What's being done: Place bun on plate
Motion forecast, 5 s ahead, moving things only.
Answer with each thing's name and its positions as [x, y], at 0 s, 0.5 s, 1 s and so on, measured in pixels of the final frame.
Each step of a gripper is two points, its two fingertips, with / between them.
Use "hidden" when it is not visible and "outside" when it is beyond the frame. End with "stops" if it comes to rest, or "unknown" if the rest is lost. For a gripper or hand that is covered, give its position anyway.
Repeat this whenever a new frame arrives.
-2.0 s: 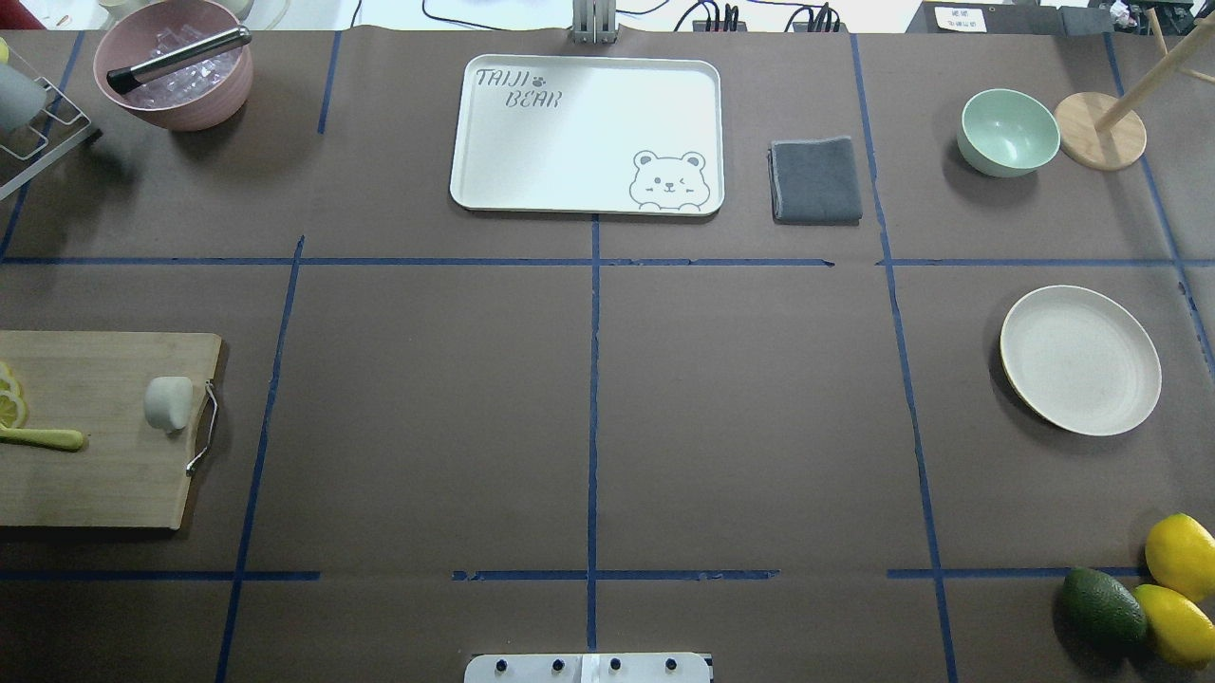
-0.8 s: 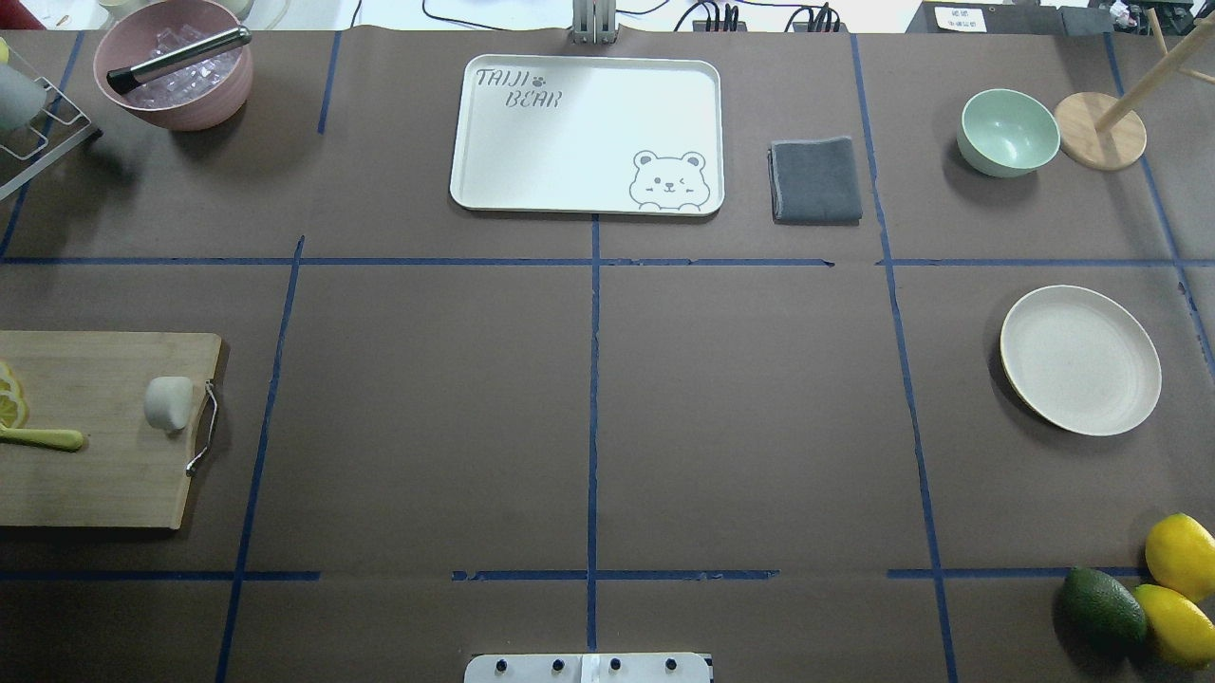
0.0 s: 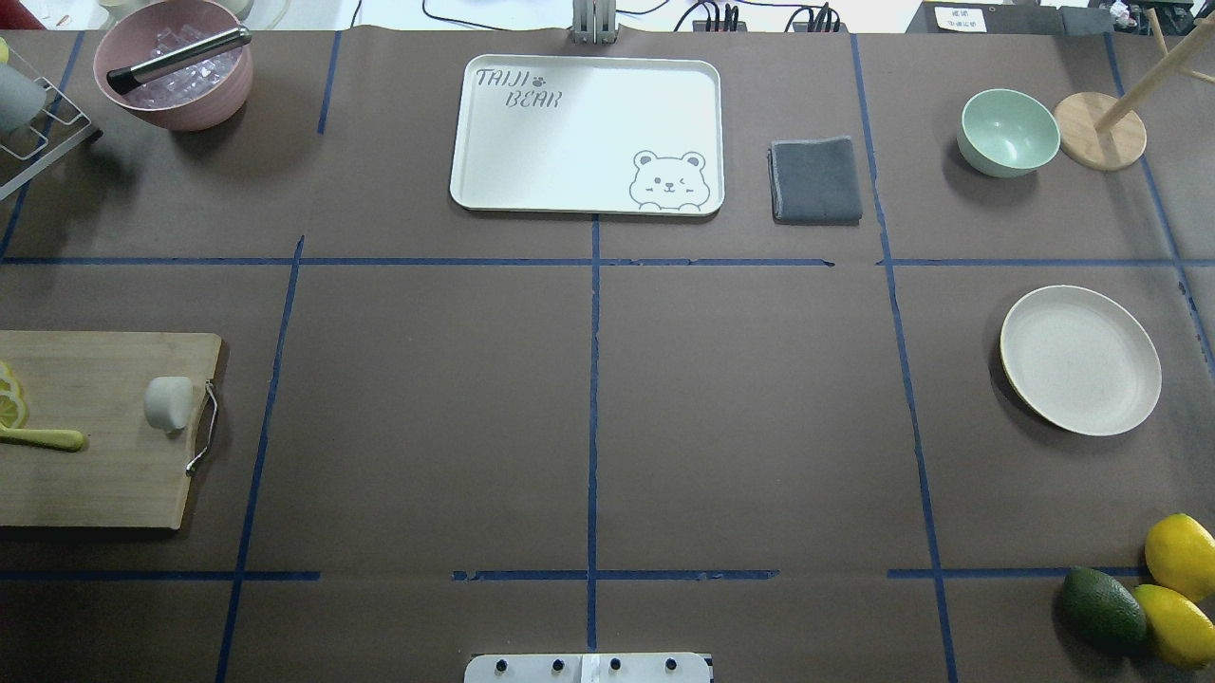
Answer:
round cream plate: [1080, 360] [1080, 360] [1080, 360] [1080, 360] [1083, 360] [1064, 325] [1040, 280] [904, 240] [709, 270] [627, 308] [613, 334]
robot's right gripper: outside [1156, 325]/[1213, 331] [1134, 351]/[1190, 354] [1130, 362]/[1179, 364] [1136, 366]/[1158, 367] [1155, 366]/[1159, 366] [1146, 304]/[1149, 304] [975, 241]/[978, 242] [760, 284]/[762, 285] [673, 342]/[676, 343] [665, 370]/[668, 371]

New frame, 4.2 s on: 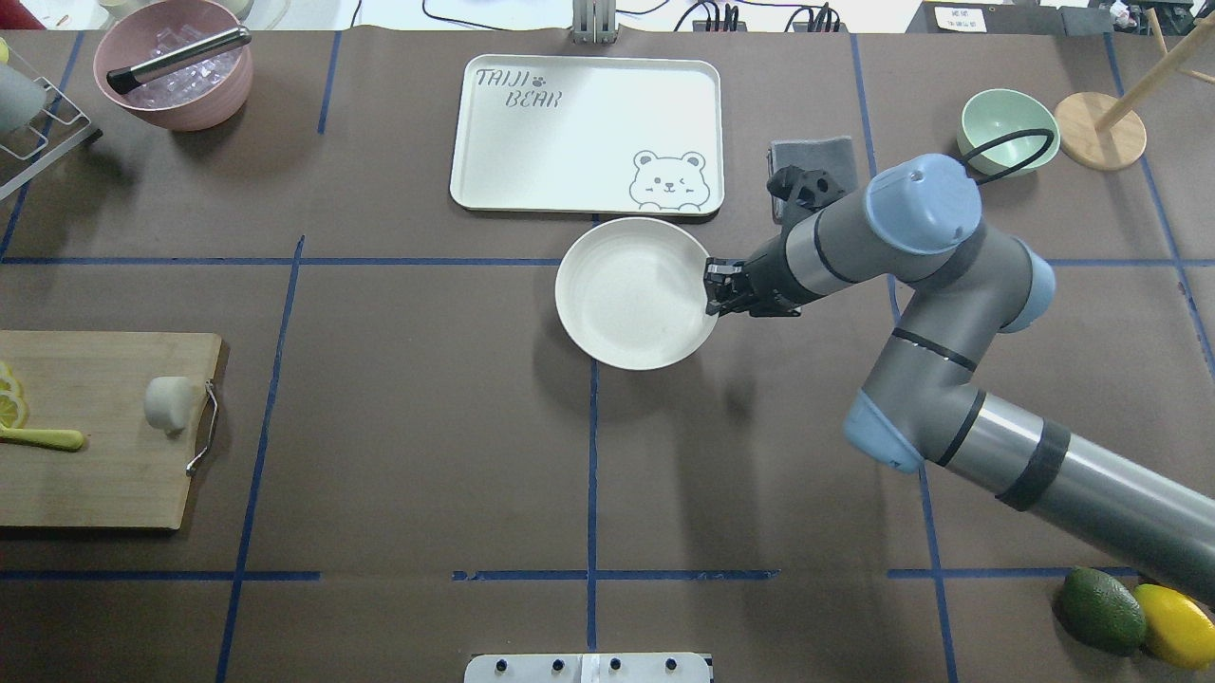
round cream plate: [636, 292] [622, 318] [608, 344] [593, 370] stops
robot's left gripper: outside outside outside outside outside outside [3, 321]/[88, 315] [72, 360]/[151, 352] [110, 389]/[186, 384] [118, 398]/[193, 393] [123, 401]/[198, 396]
robot's right gripper: [711, 309]/[713, 310] [666, 355]/[669, 356] [668, 377]/[670, 378] [658, 377]/[680, 383] [667, 333]/[733, 352] [765, 276]/[841, 277] [943, 244]/[1017, 230] [1130, 254]/[1201, 236] [1206, 275]/outside outside outside

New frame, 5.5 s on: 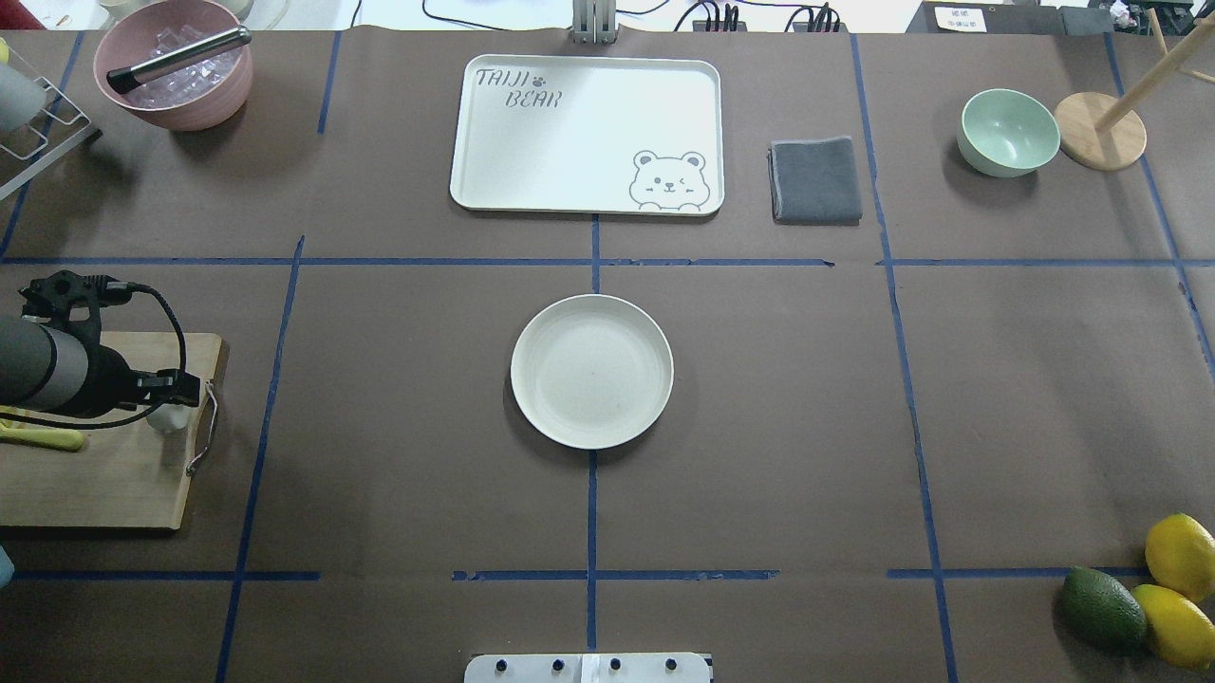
white bun: [169, 402] [169, 402] [169, 402] [167, 400] [194, 377] [290, 345] [441, 353] [547, 374] [580, 380] [592, 378] [592, 378]
robot's left gripper: [133, 401]/[196, 397] [147, 400]/[188, 398] [150, 401]/[182, 399] [155, 399]/[178, 397] [169, 378]/[190, 376] [279, 336]/[301, 333] [447, 348]/[468, 344] [540, 371]/[560, 368] [578, 383]/[598, 380] [583, 374]/[604, 371] [565, 374]/[622, 367]

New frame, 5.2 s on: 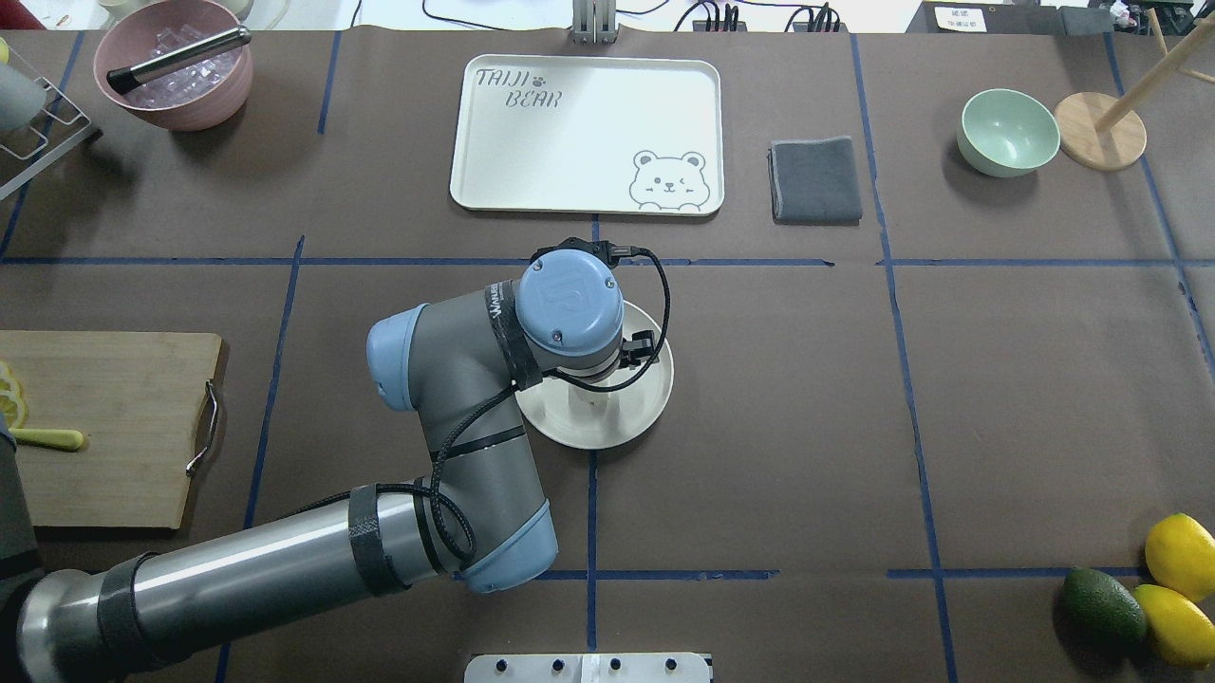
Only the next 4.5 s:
robot's left gripper: [557, 370]/[628, 362] [498, 324]/[575, 320] [264, 256]/[347, 270] outside/[59, 215] outside outside outside outside stops

